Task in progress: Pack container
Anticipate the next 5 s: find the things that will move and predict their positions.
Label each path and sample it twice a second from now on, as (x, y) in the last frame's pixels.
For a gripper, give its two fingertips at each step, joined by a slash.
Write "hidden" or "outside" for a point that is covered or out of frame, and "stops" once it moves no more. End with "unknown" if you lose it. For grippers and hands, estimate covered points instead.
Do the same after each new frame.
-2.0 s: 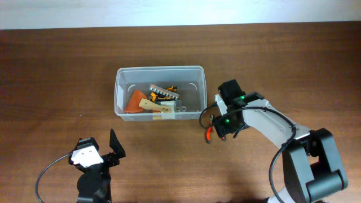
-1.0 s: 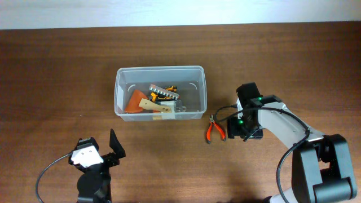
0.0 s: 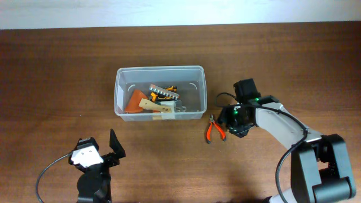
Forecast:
robot's right gripper: (217, 122)/(229, 130) (212, 120)/(224, 136) (216, 127)/(228, 143) (213, 123)/(226, 140) (214, 124)/(228, 143) (214, 125)/(229, 145) (233, 133)/(247, 154) (242, 110)/(266, 119) (233, 115)/(245, 114) (214, 147)/(224, 140) (201, 159)/(207, 148)

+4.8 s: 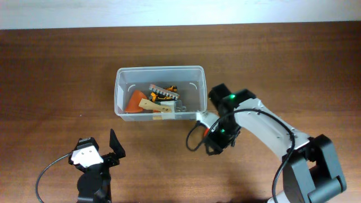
red-handled pliers: (213, 130) hidden (213, 130) hidden (219, 121) hidden (219, 121) (219, 121) hidden (219, 121) (219, 121)
clear plastic bin: (161, 93) (161, 93) (161, 93) (161, 93) (162, 90) (162, 90) (162, 90) (162, 90) (162, 90) (162, 89) (161, 83)
robot's right gripper: (208, 154)/(217, 145) (195, 150)/(198, 141) (197, 154)/(199, 149) (204, 146)/(206, 143) (212, 140)/(214, 137) (197, 154)/(202, 144) (182, 120)/(182, 120) (177, 123)/(177, 123) (174, 132)/(174, 132) (172, 116)/(172, 116) (170, 104)/(170, 104)

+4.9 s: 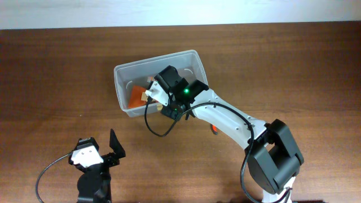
red-handled pliers: (219, 121) (219, 121) (219, 121) (219, 121) (219, 121) (219, 121) (219, 121) (219, 121) (219, 121) (219, 119) (220, 113)
robot's right gripper: (169, 105)/(169, 105) (179, 106)/(180, 105) (236, 94)/(255, 86) (228, 115)/(242, 108) (224, 122)/(237, 115) (217, 124)/(229, 117) (220, 120)/(231, 114) (220, 123)/(230, 117) (222, 123)/(228, 119) (226, 124)/(226, 123) (228, 116)/(228, 116)

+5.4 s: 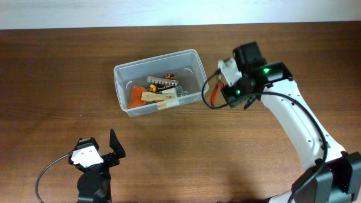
red-handled pliers: (220, 92) (191, 66) (173, 69) (171, 78) stops
robot's right gripper: (228, 95)/(228, 94) (199, 64)/(199, 64) (176, 70)/(177, 69) (176, 78)/(176, 78) (169, 85)/(183, 73) (216, 42)/(245, 35) (258, 28)/(290, 29) (258, 28)/(290, 29) (263, 25)/(297, 25) (354, 45)/outside (335, 124)/outside

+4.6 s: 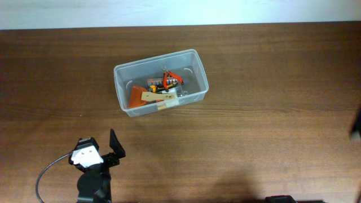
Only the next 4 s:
robot's right gripper: outside (319, 120)/outside (280, 109)/(315, 112) (268, 116)/(299, 120) (264, 120)/(293, 123) (257, 123)/(286, 124) stops

